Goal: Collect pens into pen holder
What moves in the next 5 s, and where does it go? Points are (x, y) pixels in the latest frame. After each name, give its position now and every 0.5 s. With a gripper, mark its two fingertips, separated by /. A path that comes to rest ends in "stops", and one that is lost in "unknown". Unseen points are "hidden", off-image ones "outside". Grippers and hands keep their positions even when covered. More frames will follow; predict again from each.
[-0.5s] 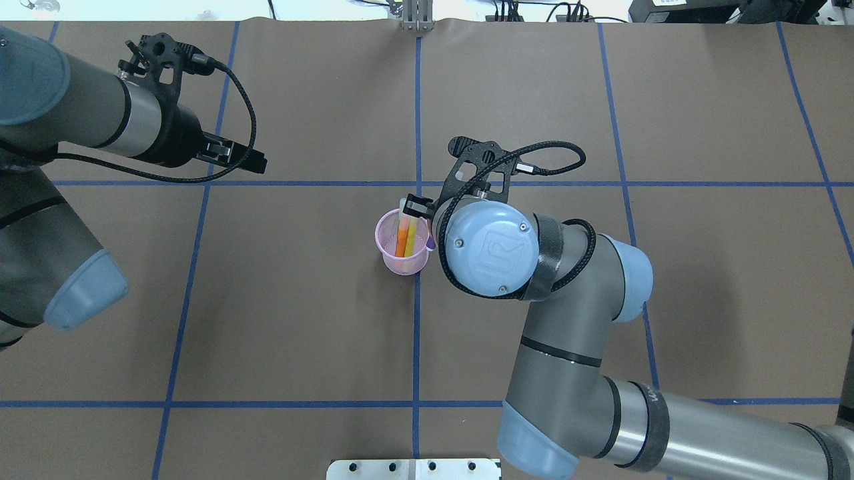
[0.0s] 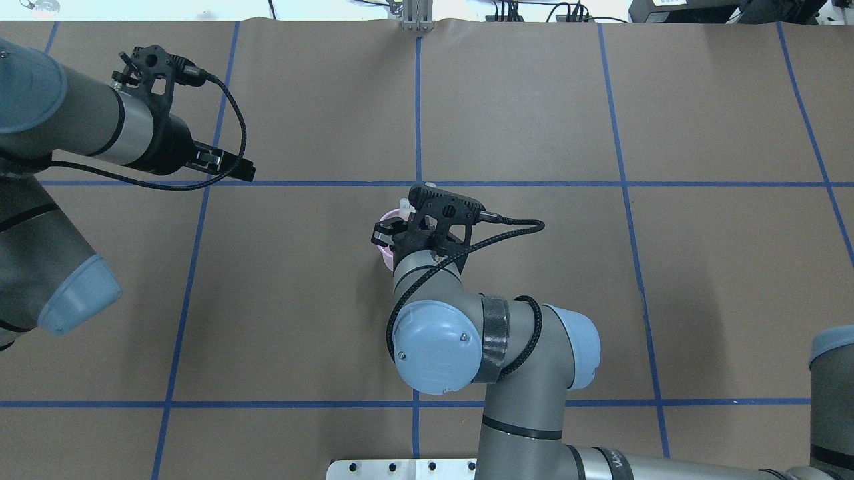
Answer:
green highlighter pen: (416, 209) (407, 221) (398, 231) stops
robot's left gripper: (202, 159)/(251, 174) (200, 161)/(249, 176) (190, 155)/(238, 173) (88, 141)/(134, 166) outside/(18, 154) outside outside outside outside outside outside
robot's right gripper: (412, 219)/(421, 221) (407, 224)/(420, 227) (405, 215)/(459, 227) (508, 207)/(561, 215) (662, 171)/(711, 173) (832, 150)/outside outside outside outside stops

